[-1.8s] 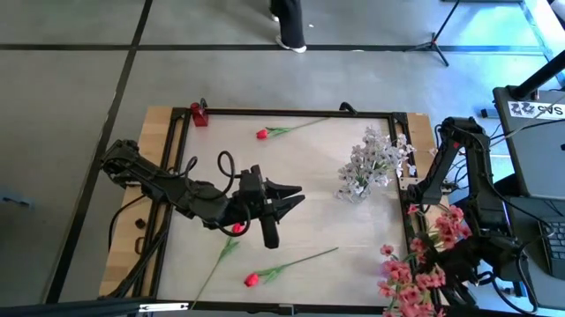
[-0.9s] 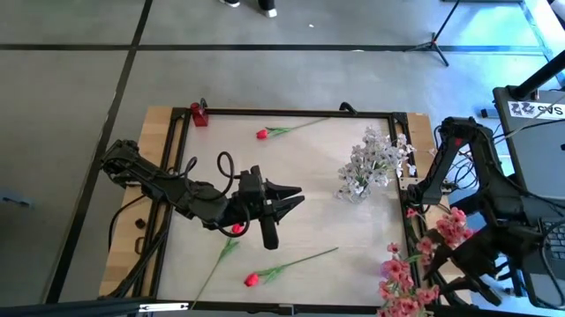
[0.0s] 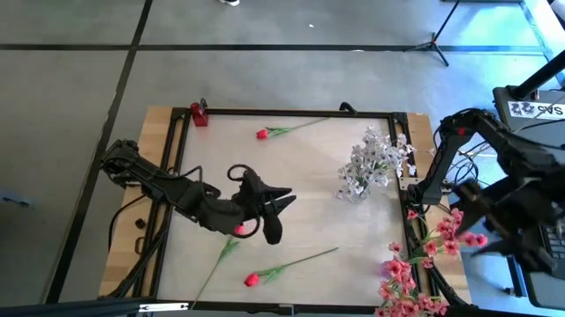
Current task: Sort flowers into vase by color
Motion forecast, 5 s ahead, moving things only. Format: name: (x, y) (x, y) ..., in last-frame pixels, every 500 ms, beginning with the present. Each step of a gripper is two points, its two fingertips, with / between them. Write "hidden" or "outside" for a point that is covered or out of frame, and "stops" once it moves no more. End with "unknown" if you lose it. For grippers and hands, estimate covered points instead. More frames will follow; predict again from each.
red tulip: (221, 256) (221, 256) (221, 256) (220, 256) (223, 204) (228, 139) (197, 82) (182, 71) (182, 74) (182, 81) hidden
robot's left gripper: (292, 190)/(295, 196) (225, 235)/(234, 240) (225, 238)/(235, 242) (228, 231)/(235, 233) (234, 222)/(235, 222) (228, 121)/(228, 121) (192, 62)/(192, 62) (177, 53)/(177, 53) (176, 60)/(176, 60) (172, 71)/(174, 70) (179, 96)/(186, 94)
robot's right gripper: (469, 257)/(453, 239) (455, 198)/(444, 181) (451, 187)/(441, 170) (449, 196)/(441, 179) (439, 174)/(435, 159) (439, 174)/(435, 159) (425, 150)/(425, 135) (418, 132)/(421, 119) (414, 121)/(419, 109) stops

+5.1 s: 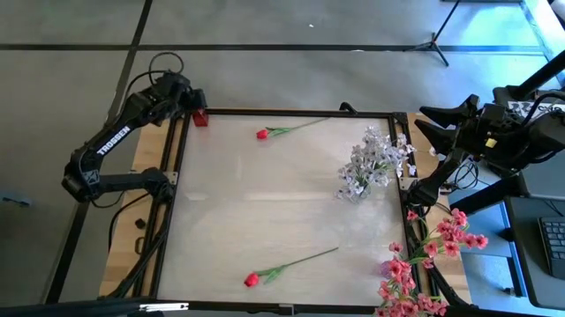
red tulip: (284, 129) (284, 129) (284, 129) (284, 129) (284, 129) (284, 129) (285, 129) (281, 137) (260, 163) (250, 176) (256, 177)
robot's left gripper: (179, 100)/(187, 99) (183, 108)/(191, 107) (178, 125)/(187, 124) (227, 137)/(234, 138) (260, 146)/(267, 144) (267, 139)/(270, 133) (266, 136)/(266, 129) (265, 137)/(265, 136) (243, 156)/(243, 156) (229, 161)/(230, 160) (235, 164)/(239, 161)
robot's right gripper: (413, 122)/(418, 110) (413, 122)/(418, 110) (416, 118)/(420, 107) (418, 115)/(422, 104) (418, 114)/(422, 103) (419, 113)/(423, 102) (420, 111)/(424, 101) (420, 111)/(424, 101) (418, 114)/(422, 104) (419, 113)/(423, 102) (416, 120)/(420, 108)

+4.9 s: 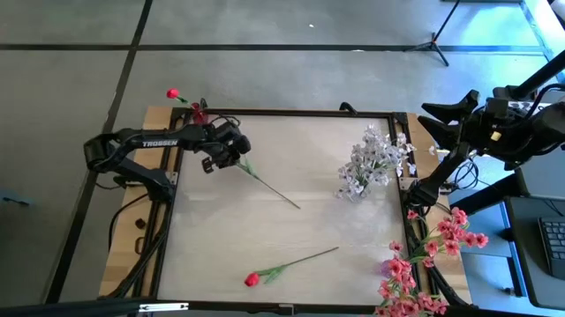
red tulip: (255, 176) (260, 180) (263, 182) (264, 182) (259, 167) (249, 128) (220, 78) (185, 43) (179, 42) (182, 49) (184, 55)
robot's left gripper: (236, 164)/(240, 162) (231, 170)/(237, 166) (238, 178)/(244, 173) (244, 173)/(249, 167) (246, 161)/(246, 161) (248, 115)/(248, 115) (224, 64)/(224, 64) (176, 22)/(176, 22) (175, 34)/(175, 34) (177, 36)/(177, 36) (179, 41)/(179, 41)

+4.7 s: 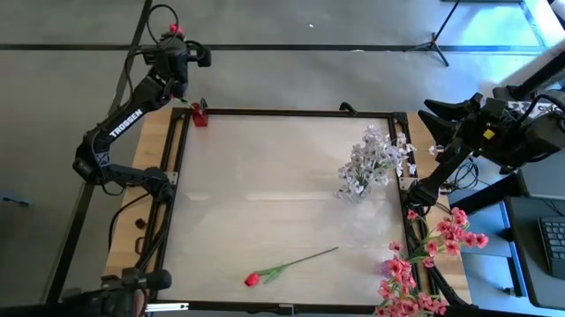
red tulip: (183, 51) (185, 58) (187, 64) (190, 70) (193, 72) (197, 73) stops
robot's left gripper: (177, 38)/(177, 38) (181, 47)/(181, 47) (178, 55)/(182, 55) (182, 68)/(191, 69) (183, 56)/(192, 57) (205, 44)/(212, 46) (235, 76)/(239, 82) (246, 163)/(248, 172) (248, 242)/(250, 253) (246, 276)/(247, 288) (261, 269)/(264, 279)
robot's right gripper: (417, 112)/(423, 102) (417, 112)/(424, 102) (417, 113)/(422, 104) (418, 112)/(423, 102) (418, 113)/(422, 103) (418, 112)/(423, 102) (419, 110)/(425, 100) (416, 119)/(420, 106) (413, 122)/(418, 110) (406, 132)/(411, 120) (387, 168)/(390, 154)

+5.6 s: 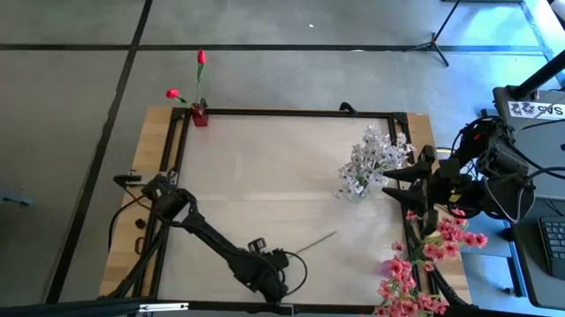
red tulip: (284, 258) (284, 235) (284, 212) (284, 194) (285, 197) (286, 196) (285, 181) (281, 171) (277, 162) (273, 153) (270, 144)
robot's left gripper: (273, 264)/(274, 268) (276, 217)/(276, 217) (283, 172)/(283, 172) (281, 189)/(281, 189) (282, 193)/(282, 193) (287, 192)/(289, 198) (247, 167)/(255, 181) (269, 185)/(276, 199) (307, 160)/(309, 180) (306, 149)/(307, 168) (304, 149)/(304, 150)
robot's right gripper: (382, 187)/(383, 173) (381, 185)/(382, 171) (337, 194)/(338, 173) (313, 207)/(315, 195) (314, 204)/(315, 203) (315, 203)/(315, 203) (321, 192)/(321, 192) (327, 171)/(327, 171) (322, 171)/(322, 171) (315, 163)/(315, 163) (312, 161)/(312, 159)

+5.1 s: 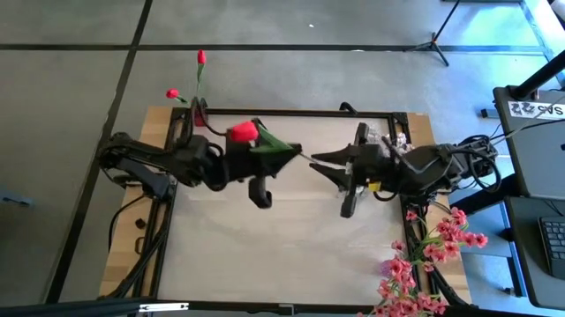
red tulip: (269, 143) (224, 88) (201, 74) (198, 71) (197, 71) (195, 74) stops
robot's left gripper: (301, 147)/(301, 147) (229, 75)/(230, 75) (197, 71)/(197, 71) (195, 66)/(196, 66) (189, 72)/(190, 72) (182, 71)/(183, 71) (189, 79)/(195, 78) (195, 80)/(204, 79) (190, 78)/(200, 76) (196, 78)/(196, 78) (214, 84)/(214, 84)
robot's right gripper: (311, 163)/(312, 157) (355, 129)/(363, 105) (382, 104)/(394, 81) (397, 89)/(411, 69) (401, 86)/(416, 66) (400, 88)/(415, 69) (400, 88)/(415, 69) (395, 96)/(408, 75) (389, 107)/(401, 87) (388, 110)/(401, 90) (386, 115)/(397, 94)

